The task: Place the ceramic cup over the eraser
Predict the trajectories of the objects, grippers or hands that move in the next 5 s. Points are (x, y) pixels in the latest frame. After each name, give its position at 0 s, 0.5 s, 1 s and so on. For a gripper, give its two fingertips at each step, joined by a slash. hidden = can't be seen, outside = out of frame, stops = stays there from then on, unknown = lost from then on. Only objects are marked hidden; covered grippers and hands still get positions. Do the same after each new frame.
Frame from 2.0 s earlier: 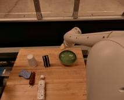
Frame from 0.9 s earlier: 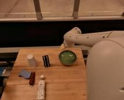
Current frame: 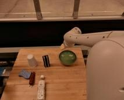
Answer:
robot's right gripper: (61, 49)/(71, 46) (58, 46)/(68, 43) (46, 45)/(55, 40) (38, 48)/(46, 41) (38, 49)/(46, 42) (31, 52)/(38, 44) (29, 55)/(35, 46) (27, 59)/(33, 50) (26, 61)/(33, 52) (28, 62)/(34, 54) (28, 63)/(34, 55)

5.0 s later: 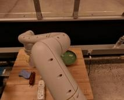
white ceramic cup: (33, 61) (33, 61) (33, 61) (34, 59) (35, 55) (38, 41) (45, 38) (51, 40) (51, 43) (49, 47) (49, 48)
robot's right gripper: (28, 63)/(34, 55) (27, 63)/(34, 55) (28, 62)/(32, 57) (30, 60)/(31, 59) (32, 52)/(33, 52) (37, 40)/(37, 39) (44, 35)/(45, 34) (50, 37)/(51, 36) (51, 40)/(52, 40) (49, 44)/(49, 44) (48, 45)/(49, 45)

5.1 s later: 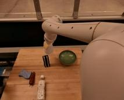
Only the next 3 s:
white ceramic cup: (49, 48) (48, 50) (47, 52) (45, 55) (44, 56) (44, 57) (45, 58)
robot's right gripper: (48, 46)/(49, 45) (47, 47)/(48, 46) (46, 49)/(46, 48) (43, 51)/(44, 50) (43, 53)/(43, 52) (43, 55)/(44, 53) (40, 58)/(47, 51)

